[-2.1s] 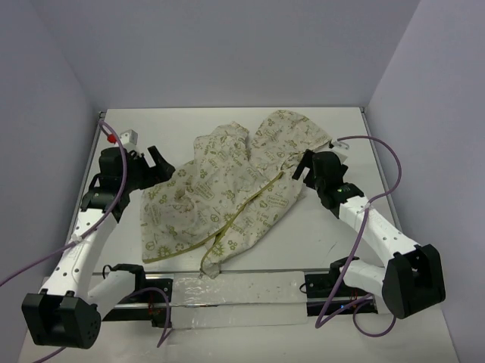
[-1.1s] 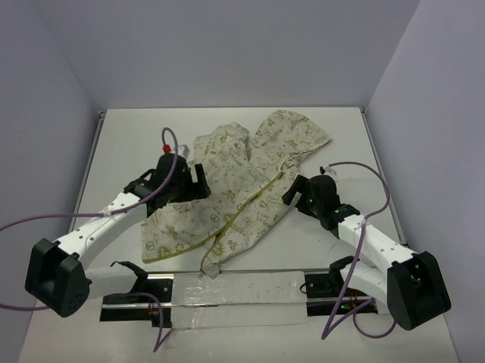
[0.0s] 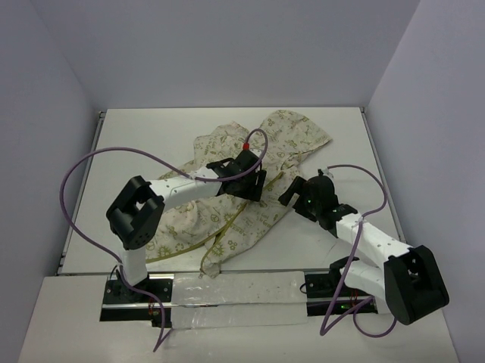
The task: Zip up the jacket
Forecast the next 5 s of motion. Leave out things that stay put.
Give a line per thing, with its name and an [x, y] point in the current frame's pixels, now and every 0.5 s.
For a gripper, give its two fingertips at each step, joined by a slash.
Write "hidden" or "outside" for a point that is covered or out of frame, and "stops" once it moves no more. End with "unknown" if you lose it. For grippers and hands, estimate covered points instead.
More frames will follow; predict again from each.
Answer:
cream patterned jacket with olive lining: [231, 190] [231, 190] [231, 190] [232, 189] [233, 172] [233, 160] [233, 161] [233, 161] [233, 161] [234, 161] [237, 163]
robot's left gripper: [242, 193]/[259, 198] [241, 193]/[255, 196] [243, 195]/[251, 197] [245, 189]/[245, 189] [194, 110]/[194, 110] [194, 123]/[216, 119] [170, 167]/[191, 159] [157, 180]/[178, 168] [157, 181]/[178, 169] [161, 185]/[181, 174] [176, 201]/[195, 192]
robot's right gripper: [280, 199]/[298, 210] [276, 198]/[294, 210] [274, 198]/[291, 210] [283, 202]/[283, 202] [298, 144]/[298, 144] [291, 142]/[311, 151] [247, 184]/[267, 187] [204, 209]/[218, 212] [195, 206]/[205, 210] [206, 208]/[206, 208] [218, 210]/[218, 210]

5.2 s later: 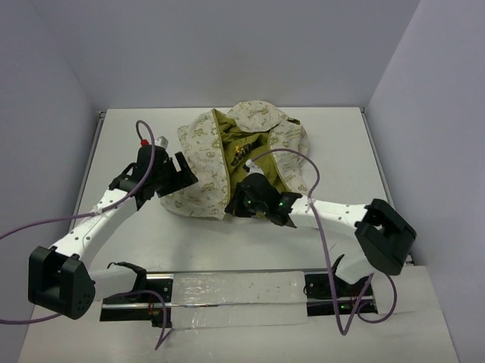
cream patterned jacket with olive lining: [238, 163] [240, 164] [241, 163] [242, 163] [242, 163] [242, 163] [242, 163] [242, 163] [242, 162] [237, 156] [231, 155]
robot's left gripper: [177, 188]/[196, 180] [206, 202]/[220, 200] [220, 206]/[230, 206] [224, 206]/[229, 206] [224, 207]/[231, 207] [229, 208]/[229, 208] [227, 211]/[227, 211] [209, 190]/[209, 190] [208, 187]/[208, 187] [197, 163]/[197, 163] [144, 119]/[144, 119]
robot's right gripper: [226, 210]/[226, 210] [238, 211]/[238, 211] [232, 205]/[232, 205] [231, 204]/[231, 204] [230, 204]/[230, 204] [230, 204]/[230, 204] [233, 196]/[252, 196] [297, 192]/[320, 199] [305, 202]/[307, 202] [291, 184]/[291, 184] [317, 128]/[317, 128]

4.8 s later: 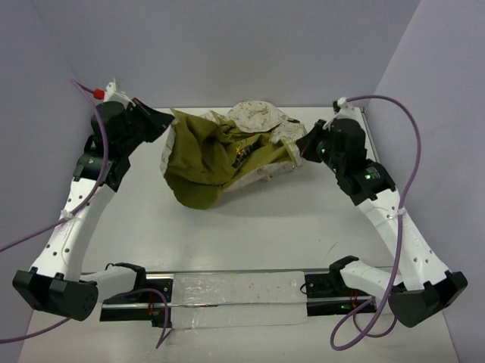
cream patterned jacket with olive lining: [231, 150] [230, 160] [236, 170] stops
robot's left gripper: [172, 116]/[172, 116] [137, 142]/[137, 142] [202, 184]/[202, 184] [209, 191]/[209, 191] stops
robot's right gripper: [298, 141]/[298, 141] [327, 144]/[327, 144] [277, 180]/[277, 180] [263, 182]/[274, 184] [258, 197]/[271, 195] [266, 204]/[275, 202] [265, 207]/[273, 205] [266, 205]/[269, 204] [263, 203]/[270, 201] stops

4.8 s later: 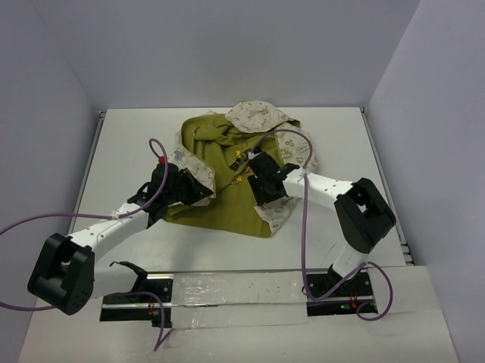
robot's right gripper: [260, 203]/[270, 199] [262, 202]/[266, 201] [260, 203]/[260, 203] [246, 186]/[246, 186] [234, 192]/[234, 192] [237, 197]/[237, 197] [233, 201]/[233, 201] [232, 198]/[232, 198] stops

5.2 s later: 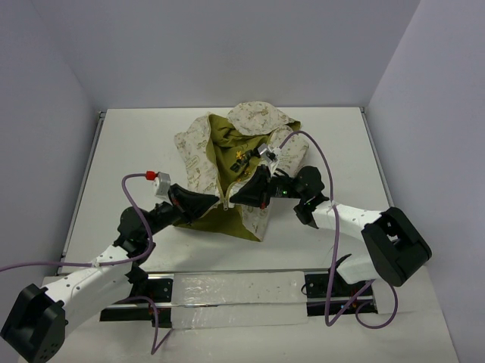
robot's left gripper: [218, 196]/[218, 196] [218, 197]/[218, 197] [218, 197]/[218, 197] [219, 197]/[219, 197] [220, 199]/[220, 199] [221, 199]/[221, 199] [222, 200]/[222, 200] [225, 202]/[225, 202] [227, 203]/[229, 206] [230, 201]/[230, 202] [231, 201]/[231, 201]
robot's right gripper: [229, 198]/[229, 198] [229, 198]/[229, 198] [229, 198]/[229, 198] [229, 197]/[229, 197] [229, 194]/[229, 194] [231, 191]/[231, 191] [231, 189]/[231, 189] [234, 191]/[234, 191] stops

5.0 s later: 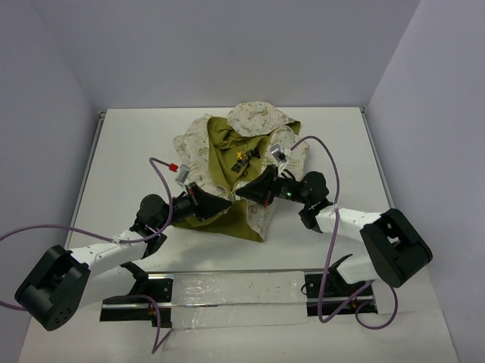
robot's left gripper: [231, 201]/[231, 201] [232, 206]/[232, 206] [235, 213]/[235, 213] [225, 239]/[225, 239] [219, 245]/[219, 245] [219, 248]/[219, 248] stops
robot's right gripper: [236, 190]/[236, 190] [238, 194]/[239, 192] [243, 206]/[247, 199] [243, 214]/[247, 207] [258, 192]/[272, 189] [254, 175]/[268, 173] [200, 162]/[213, 157] [201, 160]/[210, 158] [207, 161]/[207, 161] [223, 161]/[223, 161] [206, 154]/[219, 152]

